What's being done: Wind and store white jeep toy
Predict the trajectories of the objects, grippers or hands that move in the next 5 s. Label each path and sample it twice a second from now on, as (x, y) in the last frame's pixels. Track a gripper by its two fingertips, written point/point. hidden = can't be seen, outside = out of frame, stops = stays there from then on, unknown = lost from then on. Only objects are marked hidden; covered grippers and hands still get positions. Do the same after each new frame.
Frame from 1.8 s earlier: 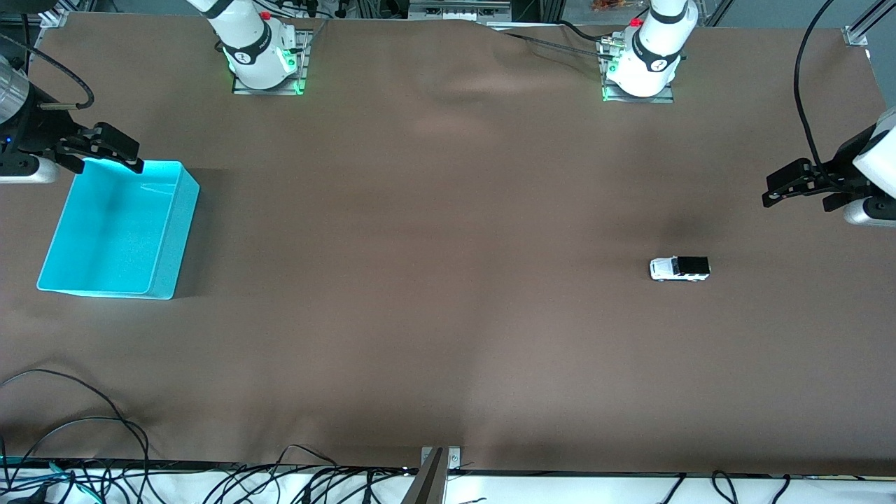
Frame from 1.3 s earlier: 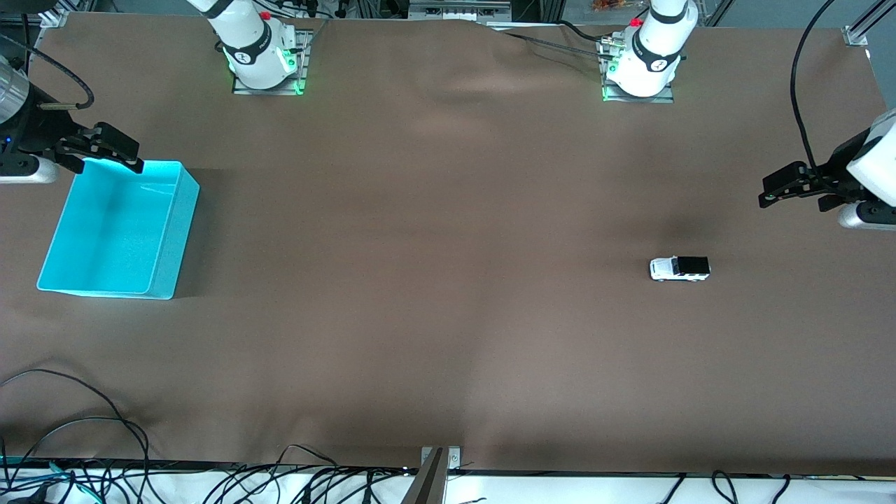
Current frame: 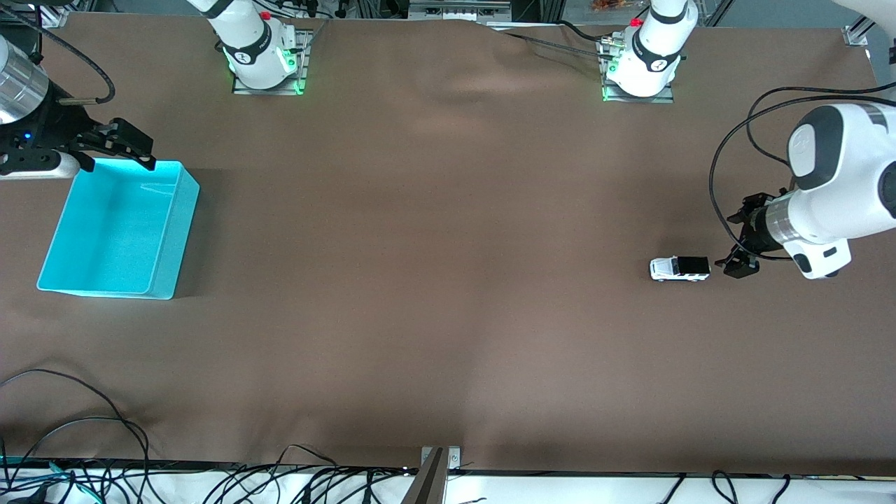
white toy jeep: (680, 269) (680, 269) (680, 269) (679, 268) (671, 264) (619, 253) (592, 247) (588, 248) (604, 251) (631, 255) (663, 256)
robot's left gripper: (719, 263)/(730, 223) (703, 277)/(703, 238) (693, 284)/(690, 248) (687, 277)/(684, 250) (683, 274)/(682, 255) (621, 260)/(620, 241) (595, 254)/(593, 236) (592, 254)/(590, 237) (601, 256)/(600, 239) (633, 261)/(631, 244) (670, 264)/(669, 246)

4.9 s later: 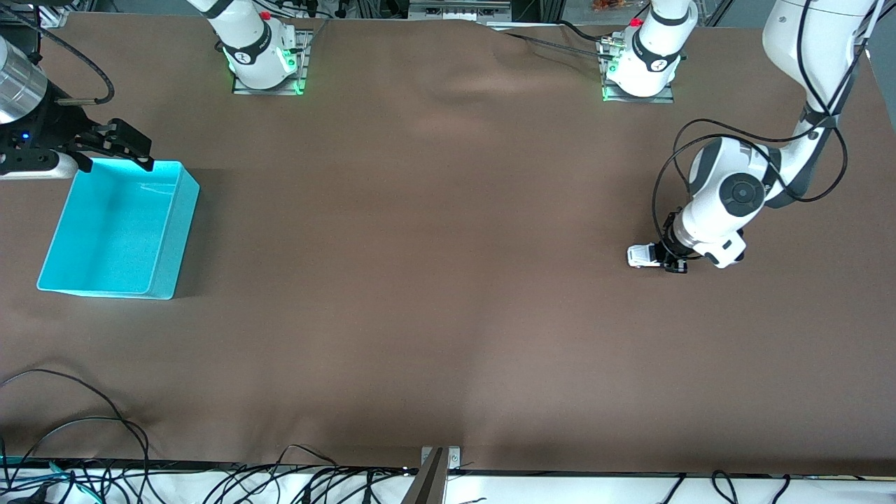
white toy jeep: (657, 256) (689, 258) (701, 258) (677, 256) (621, 253) (535, 251) (420, 248) (339, 248) (268, 249) (210, 249) (210, 249)
robot's left gripper: (663, 264)/(662, 246) (694, 265)/(694, 248) (710, 267)/(709, 245) (754, 278)/(751, 241) (780, 274)/(786, 235) (816, 268)/(843, 232) (838, 255)/(881, 231) (826, 245)/(874, 230) (801, 238)/(852, 228) (825, 236)/(874, 223) (822, 232)/(871, 218)

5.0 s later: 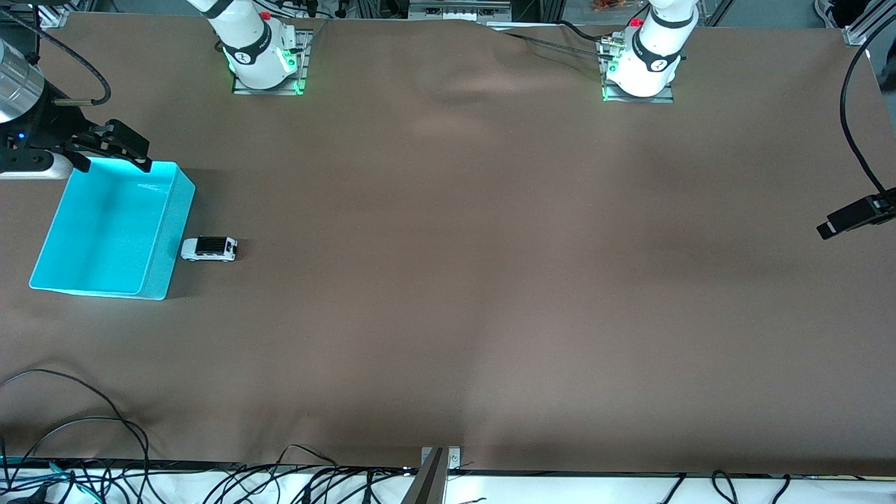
robot's left gripper: (822, 232)/(871, 218) (816, 224)/(864, 209) (793, 212)/(843, 199) (791, 211)/(841, 198) (764, 210)/(816, 200) (763, 204)/(818, 203) stops
robot's right gripper: (90, 167)/(146, 167) (95, 171)/(150, 171) (104, 177)/(158, 177) (132, 197)/(181, 197) (161, 214)/(205, 215) (177, 220)/(217, 221) (187, 221)/(225, 224) (195, 216)/(224, 234) (203, 221)/(217, 250) (209, 229)/(213, 259) (210, 230)/(213, 261)

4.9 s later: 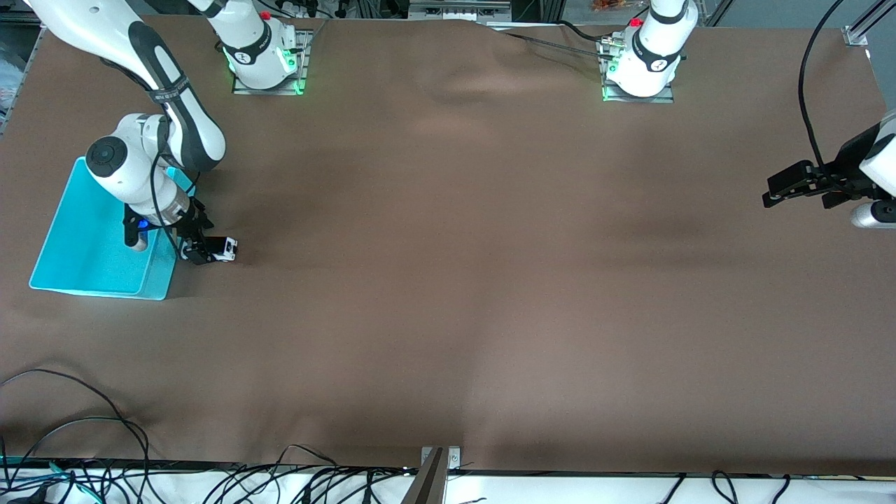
white toy jeep: (210, 249) (209, 250) (204, 253) (195, 246) (187, 239) (158, 225) (121, 206) (116, 202) (121, 204) (128, 213) (133, 218)
robot's right gripper: (209, 229)/(212, 260) (214, 231)/(216, 261) (209, 246)/(209, 263) (198, 237)/(198, 255) (192, 230)/(194, 249) (145, 214)/(157, 230) (109, 195)/(127, 204) (104, 186)/(124, 192) (112, 197)/(132, 203) (121, 206)/(139, 214) (128, 211)/(158, 224)

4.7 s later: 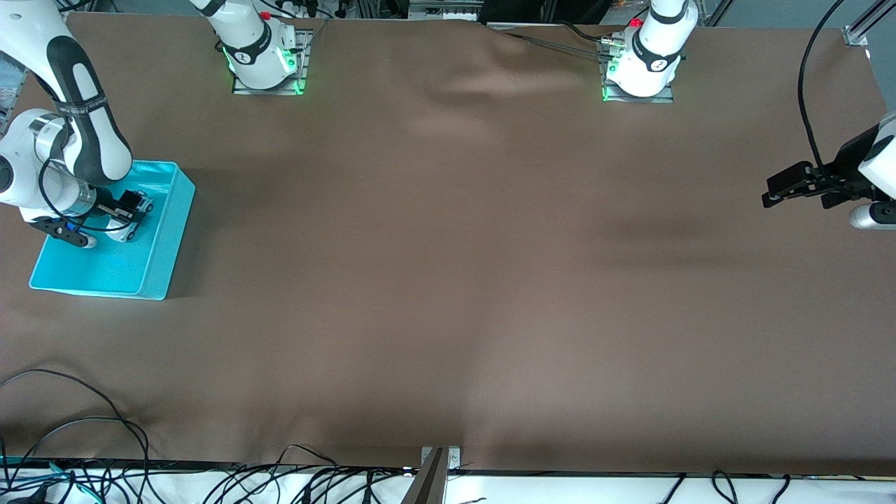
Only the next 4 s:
robot's right gripper: (123, 208)/(142, 217) (123, 208)/(155, 222) (90, 190)/(125, 206) (82, 189)/(120, 204) (41, 160)/(82, 175) (37, 147)/(77, 158) (73, 149)/(122, 157) (87, 153)/(140, 159) (82, 151)/(135, 155)

